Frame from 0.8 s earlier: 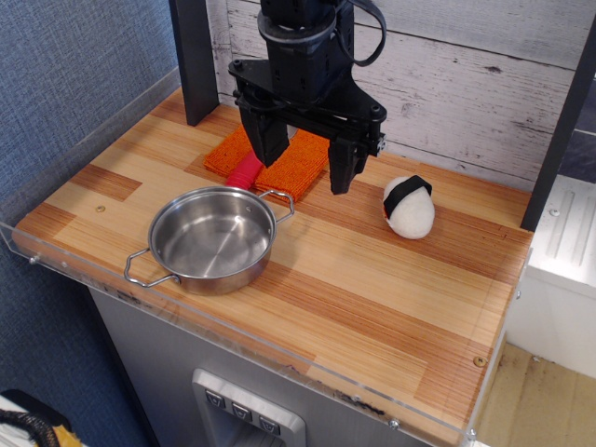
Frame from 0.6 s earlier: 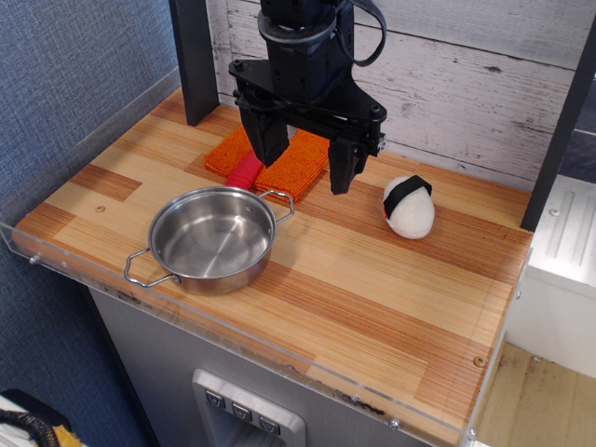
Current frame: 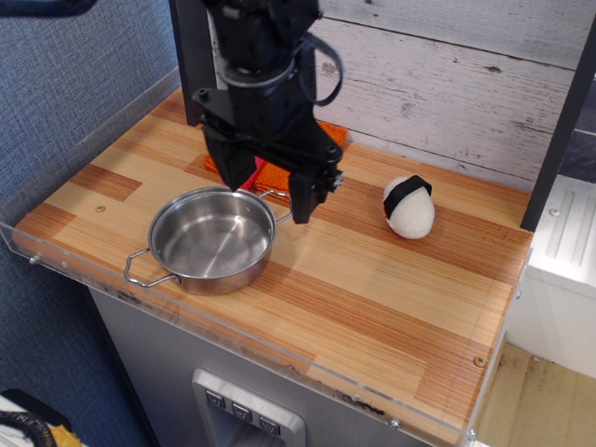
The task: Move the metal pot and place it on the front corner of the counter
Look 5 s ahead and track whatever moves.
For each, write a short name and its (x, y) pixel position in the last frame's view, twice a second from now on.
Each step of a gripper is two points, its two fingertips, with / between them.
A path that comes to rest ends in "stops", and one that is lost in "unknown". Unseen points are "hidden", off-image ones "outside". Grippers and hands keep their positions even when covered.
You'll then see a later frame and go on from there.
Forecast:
metal pot: (212, 239) (212, 239) (212, 239) (212, 239) (225, 236) (218, 219) (324, 228) (410, 259) (400, 274) (391, 288) (396, 301)
black robot gripper: (236, 189)/(302, 222) (217, 216)/(276, 248) (234, 236)/(277, 259) (251, 255)/(277, 270) (262, 259)/(280, 270) (250, 229)/(265, 238) (352, 236)/(366, 246) (444, 273)/(459, 286) (440, 292)/(457, 304) (432, 313)/(452, 326) (429, 330)/(468, 351)

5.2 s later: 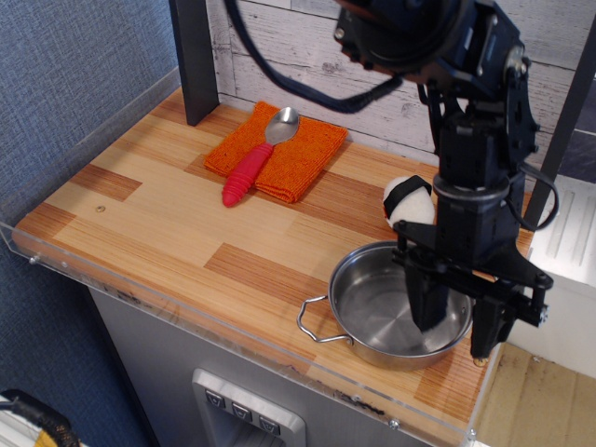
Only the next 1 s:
black robot gripper: (426, 330)/(481, 358) (357, 205)/(436, 241) (319, 150)/(397, 181)

